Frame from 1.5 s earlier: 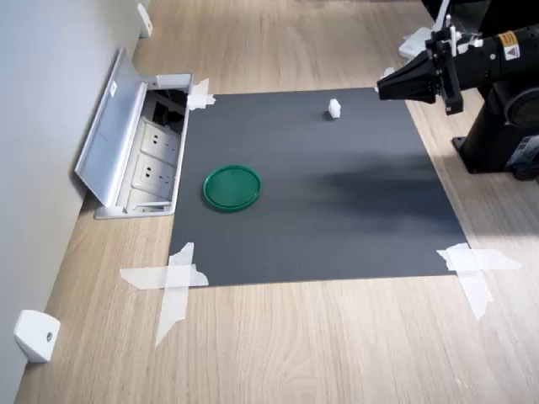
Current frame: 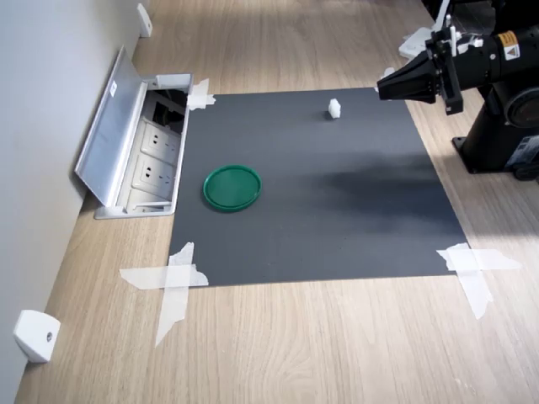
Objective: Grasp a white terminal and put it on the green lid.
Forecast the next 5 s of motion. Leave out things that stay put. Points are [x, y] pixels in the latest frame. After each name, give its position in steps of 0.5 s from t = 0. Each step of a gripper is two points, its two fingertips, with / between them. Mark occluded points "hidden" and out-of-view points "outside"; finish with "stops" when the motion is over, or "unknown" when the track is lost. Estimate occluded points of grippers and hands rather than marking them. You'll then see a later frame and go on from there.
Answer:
white terminal block: [334, 109] [334, 109] [334, 109] [334, 109] [334, 109] [334, 109] [334, 109] [334, 109] [334, 109] [319, 98] hidden
gripper: [381, 93]/[381, 93] [379, 88]/[379, 88] [371, 74]/[371, 74] [384, 77]/[383, 76] [382, 110]/[369, 88] [359, 107]/[346, 84] [347, 115]/[332, 95] [341, 123]/[327, 103] [337, 118]/[330, 107] [287, 118]/[278, 106] [238, 178]/[229, 165]

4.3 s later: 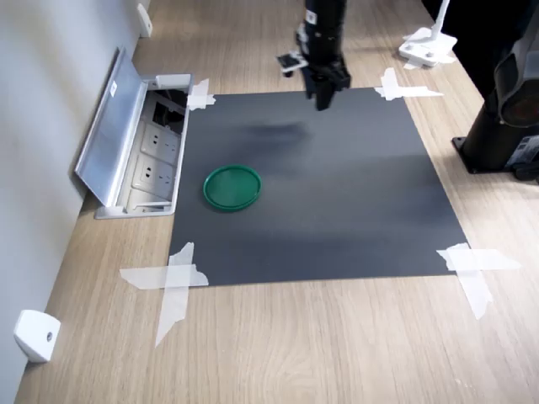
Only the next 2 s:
white terminal block: [319, 98] hidden hidden hidden [232, 178]
gripper: [322, 108]/[314, 97] [250, 163]/[240, 150] [236, 183]/[228, 170] [239, 192]/[226, 170] [219, 132]/[215, 121]

